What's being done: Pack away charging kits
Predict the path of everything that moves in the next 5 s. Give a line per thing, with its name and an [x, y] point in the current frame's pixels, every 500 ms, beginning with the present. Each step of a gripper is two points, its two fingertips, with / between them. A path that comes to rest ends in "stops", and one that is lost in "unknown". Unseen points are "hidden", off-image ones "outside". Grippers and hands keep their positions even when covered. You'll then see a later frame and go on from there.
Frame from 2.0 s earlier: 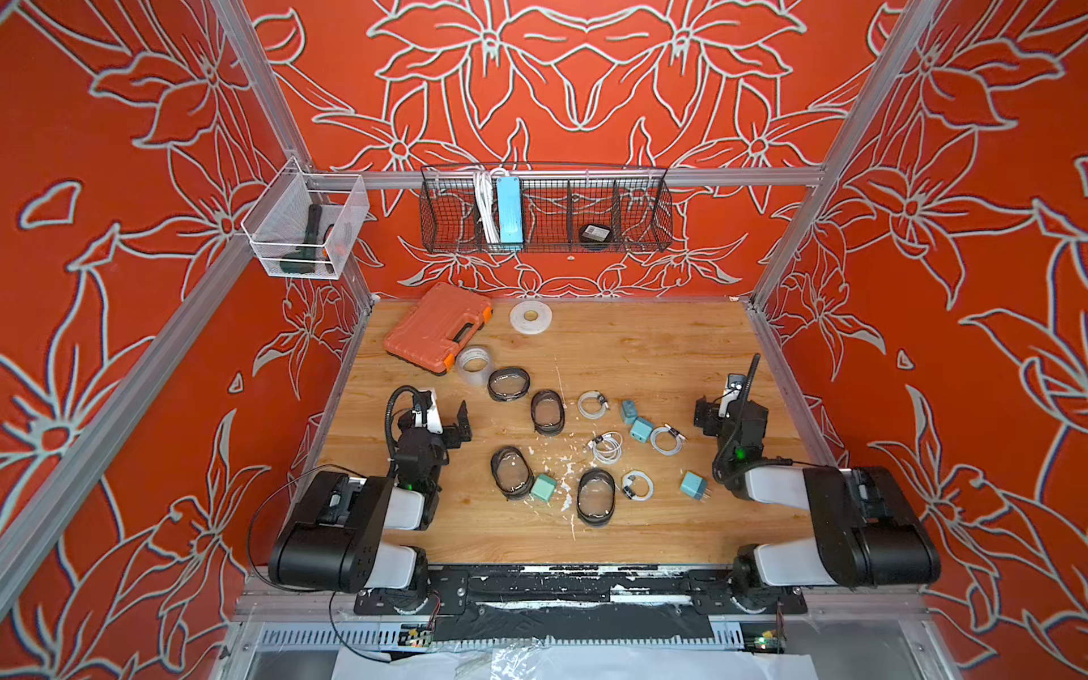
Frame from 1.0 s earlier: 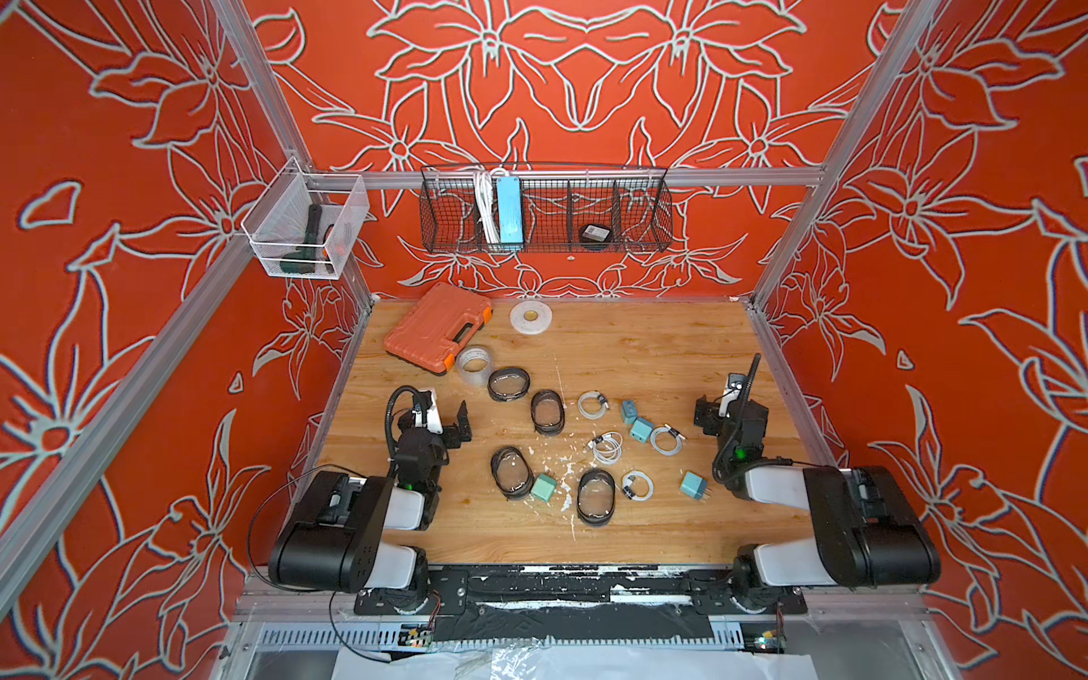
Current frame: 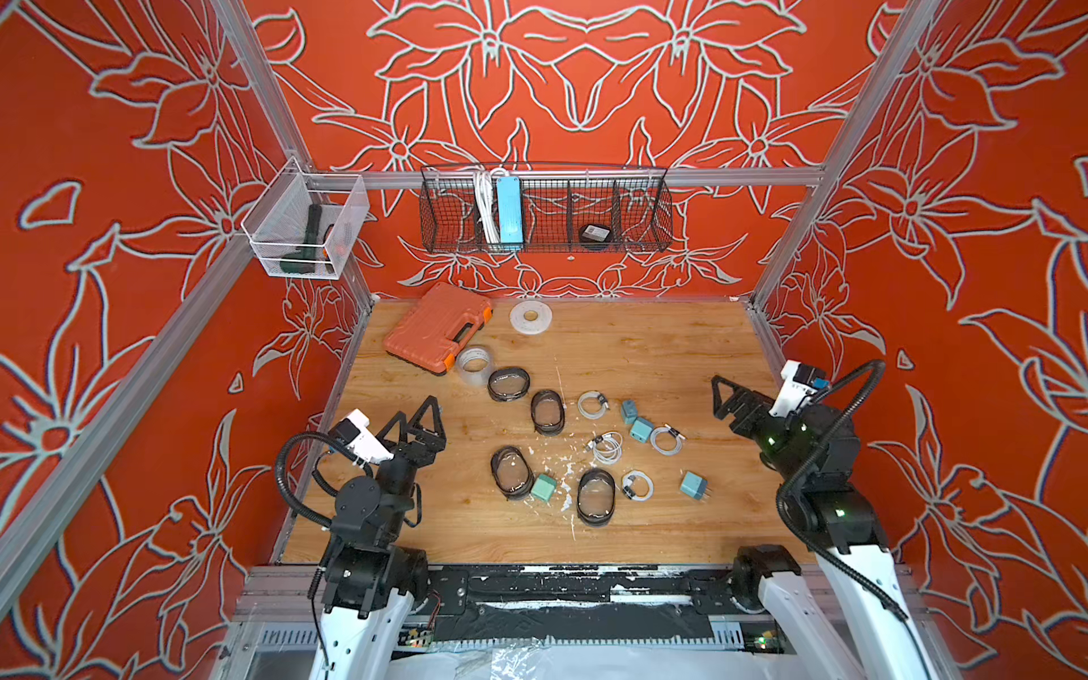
black-rimmed clear oval pouch: [595, 496] [595, 496] [595, 496] [595, 496] [595, 496] [595, 496] [595, 496] [588, 491] hidden hidden [567, 481]
left gripper: [401, 413]/[432, 398] [422, 406]/[452, 389] [486, 430]/[506, 416] [548, 461]/[554, 444] [586, 483]/[588, 468] [604, 498]/[604, 483] [600, 496]/[600, 484] [593, 488]/[593, 481] [581, 484]/[583, 477] [569, 479]/[573, 473] [570, 469]/[574, 462]
right gripper: [716, 413]/[716, 377] [708, 424]/[698, 391] [672, 425]/[665, 403] [665, 428]/[666, 405] [689, 428]/[691, 396] [707, 433]/[711, 396] [707, 433]/[711, 396] [707, 433]/[711, 396] [674, 458]/[674, 428] [641, 483]/[637, 459] [625, 494]/[628, 475]

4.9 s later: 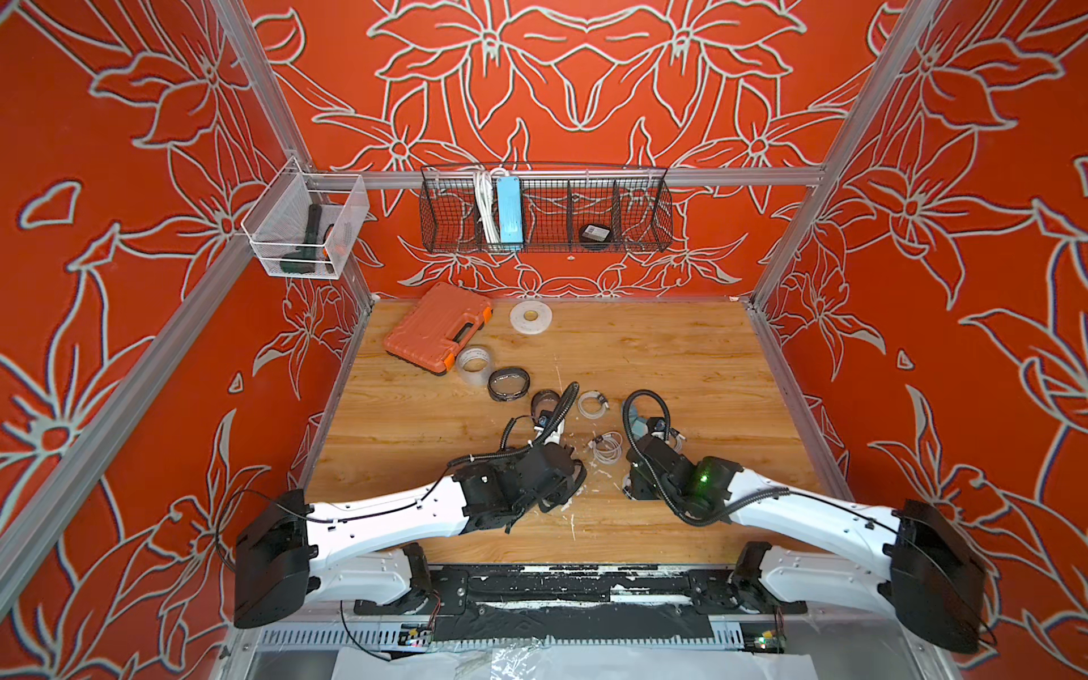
coiled white cable: [637, 486] hidden hidden [624, 456] [615, 457] [605, 459] [603, 462] [598, 472] [596, 478] stops
black-rimmed clear oval pouch: [568, 481] [564, 480] [566, 479] [583, 474] [581, 475] [578, 476] [578, 476] [585, 473] stops
left gripper: [571, 469]/[575, 462] [567, 467]/[571, 460] [568, 466]/[571, 459] [583, 450]/[587, 442] [586, 447]/[588, 439] [588, 444]/[590, 435] [590, 444]/[591, 435] [595, 446]/[597, 438] [598, 446]/[599, 439] [595, 449]/[597, 442] [588, 450]/[588, 445]
right gripper: [626, 495]/[629, 474] [623, 491]/[624, 476] [617, 483]/[617, 474] [636, 464]/[636, 456] [626, 463]/[626, 455] [615, 462]/[615, 454] [611, 465]/[611, 456] [605, 470]/[605, 461] [603, 473]/[603, 460] [607, 476]/[605, 452] [668, 478]/[668, 454]

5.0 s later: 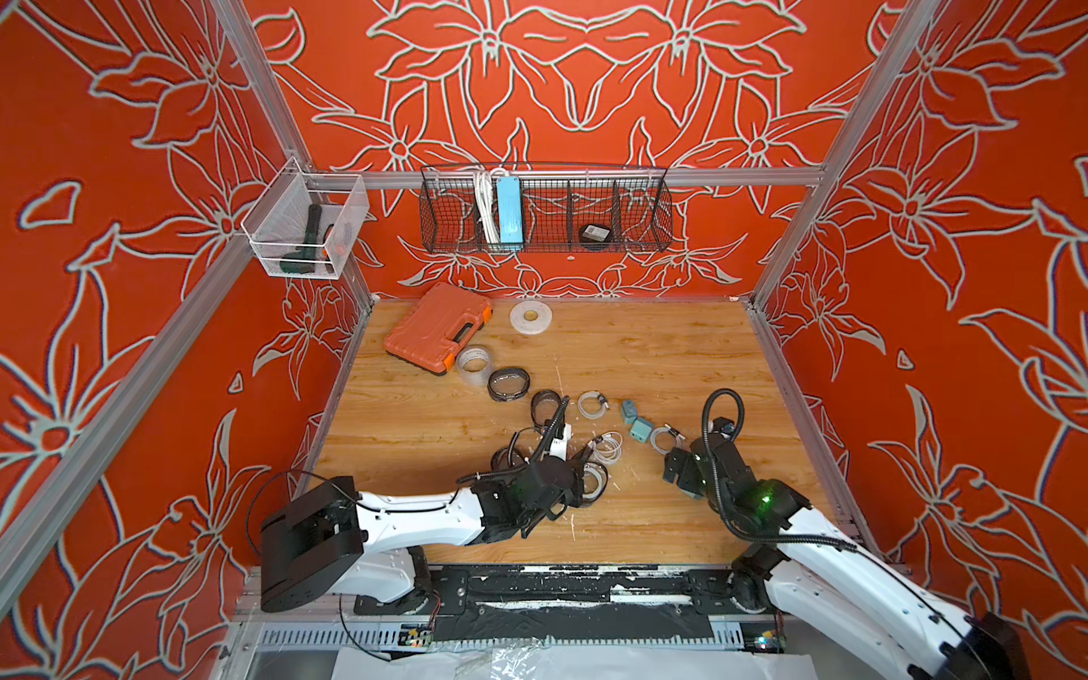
left gripper: [588, 450]/[588, 445] [583, 447]/[583, 442] [586, 448]/[586, 443] [590, 450]/[590, 445] [596, 453]/[596, 448] [604, 458]/[602, 453] [604, 462]/[602, 457] [602, 465]/[601, 460] [599, 470]/[597, 462] [590, 484]/[589, 464] [570, 504]/[579, 472]
right gripper: [668, 478]/[668, 454] [657, 486]/[657, 463] [660, 492]/[660, 472] [665, 499]/[663, 481] [645, 499]/[643, 482] [609, 494]/[607, 477] [599, 492]/[597, 475] [596, 492]/[594, 475] [597, 491]/[595, 473] [608, 491]/[604, 465] [623, 492]/[617, 465]

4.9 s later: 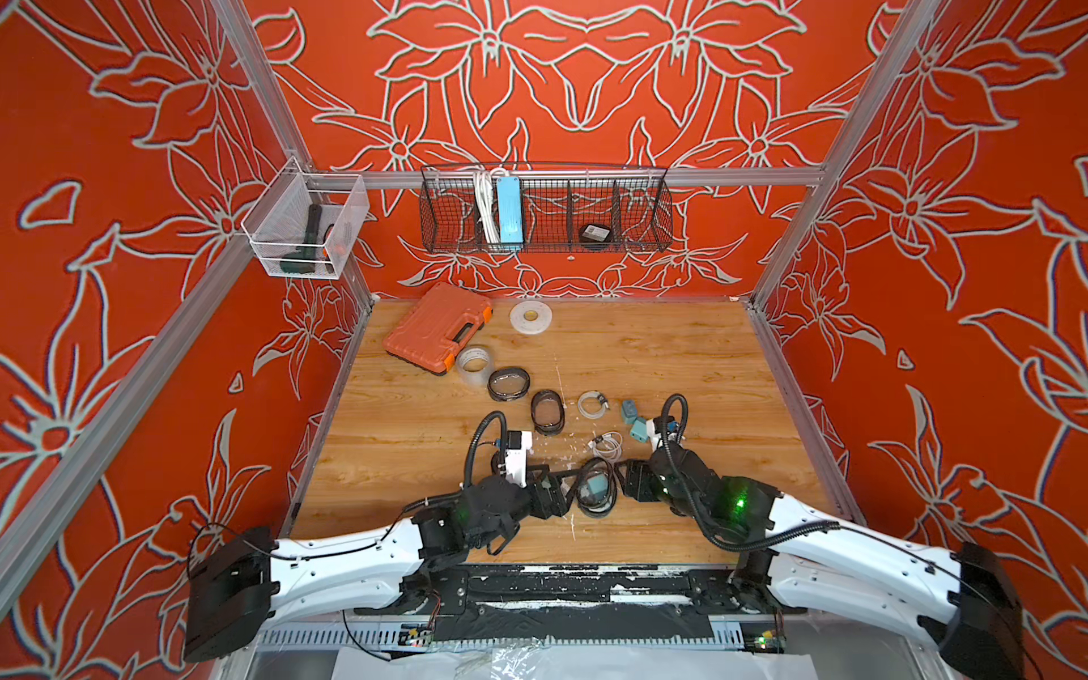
left gripper: [571, 503]/[580, 471] [565, 507]/[575, 475] [562, 509]/[574, 478] [579, 504]/[585, 478] [598, 497]/[596, 477] [601, 494]/[600, 475] [601, 488]/[599, 469] [603, 477]/[601, 461] [606, 467]/[604, 455] [607, 460]/[605, 452] [614, 459]/[612, 452]
right gripper: [624, 491]/[617, 464] [619, 496]/[615, 470] [615, 499]/[613, 475] [612, 498]/[610, 477] [612, 497]/[610, 480] [610, 494]/[608, 481] [606, 493]/[606, 483] [603, 493]/[603, 483] [601, 493]/[601, 483] [600, 493]/[600, 483] [615, 481]/[614, 462]

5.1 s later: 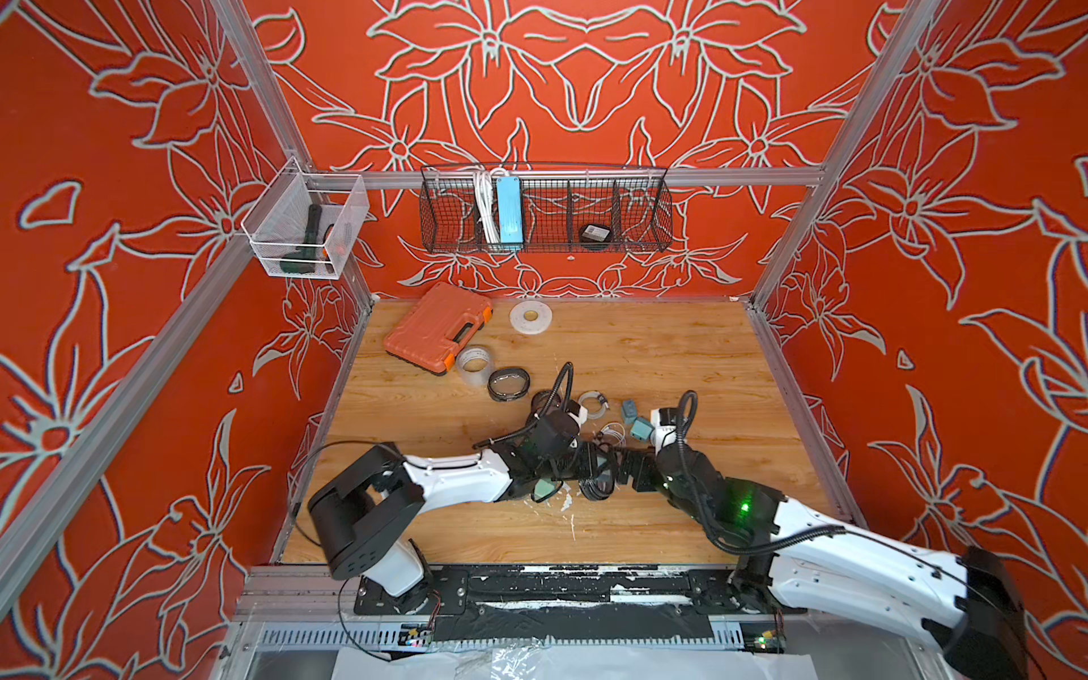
coiled white cable: [597, 483] [588, 430] [551, 427] [542, 427] [539, 423] [537, 423] stops
teal charger cube: hidden [585, 425] [549, 426] [540, 427] [537, 423] stops
black-rimmed clear oval pouch: [597, 473] [590, 427] [552, 425] [542, 426] [539, 423] [537, 422] stops
left gripper: [615, 459]/[614, 452] [600, 422]/[597, 413] [560, 423]/[556, 416] [548, 427]/[543, 420] [545, 421]/[540, 415] [543, 421]/[538, 414] stops
right gripper: [619, 478]/[617, 457] [637, 439]/[666, 427] [561, 491]/[581, 468] [532, 478]/[554, 461] [524, 468]/[546, 455] [518, 469]/[538, 454] [512, 470]/[530, 453] [512, 468]/[528, 450] [515, 463]/[529, 446] stops

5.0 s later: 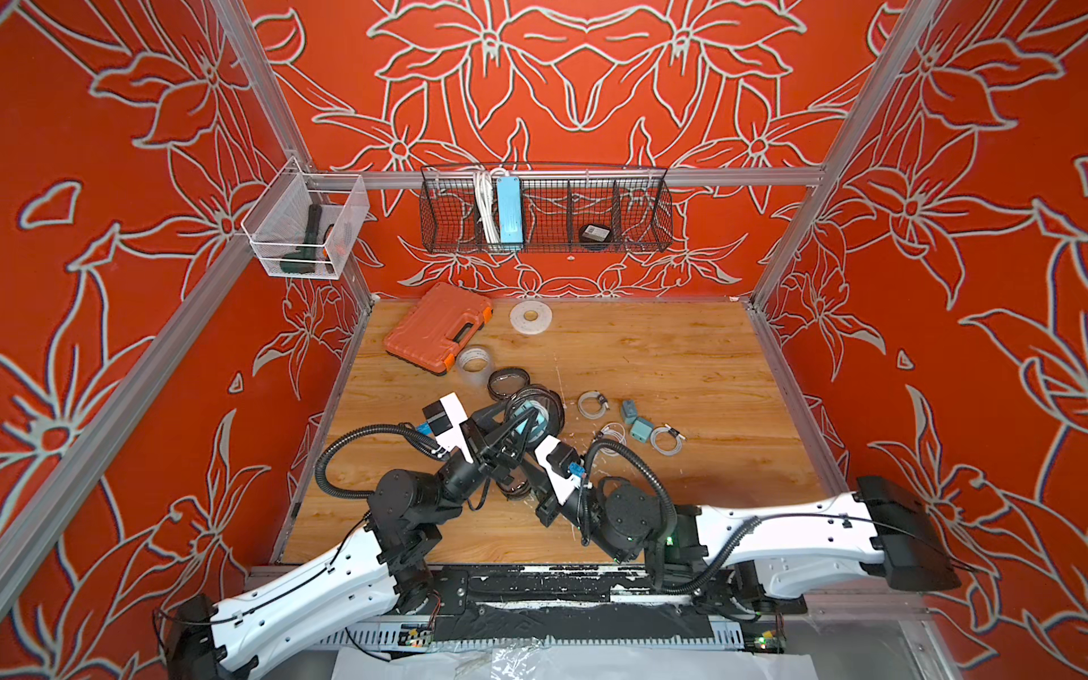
coiled white cable: [532, 416] [530, 414] [530, 416] [534, 418] [549, 414] [570, 410] [587, 406] [590, 402] [591, 399] [592, 398] hidden
teal charger cube: [530, 420] [527, 418] [527, 419] [531, 422] [545, 418] [567, 413] [583, 407] [588, 405] [589, 402] [590, 401] hidden
black-rimmed clear oval pouch: [534, 415] [532, 414] [532, 416] [535, 418] [549, 414] [570, 410] [587, 404] [590, 400] [591, 397] [595, 387] [602, 369]
left gripper: [537, 416]/[532, 410] [535, 413]/[530, 407] [536, 414]/[531, 407] [541, 418]/[536, 411] [558, 414]/[553, 407] [582, 410]/[576, 403] [601, 406]/[596, 399] [604, 418]/[592, 405] [603, 434]/[581, 414] [595, 442]/[570, 414] [578, 436]/[560, 399]
right gripper: [519, 457]/[532, 440] [519, 451]/[532, 436] [527, 447]/[541, 434] [551, 439]/[566, 431] [577, 422]/[591, 410] [598, 410]/[603, 394] [610, 393]/[613, 379] [613, 387]/[614, 374] [613, 384]/[612, 372] [610, 381]/[609, 370] [602, 377]/[606, 369]

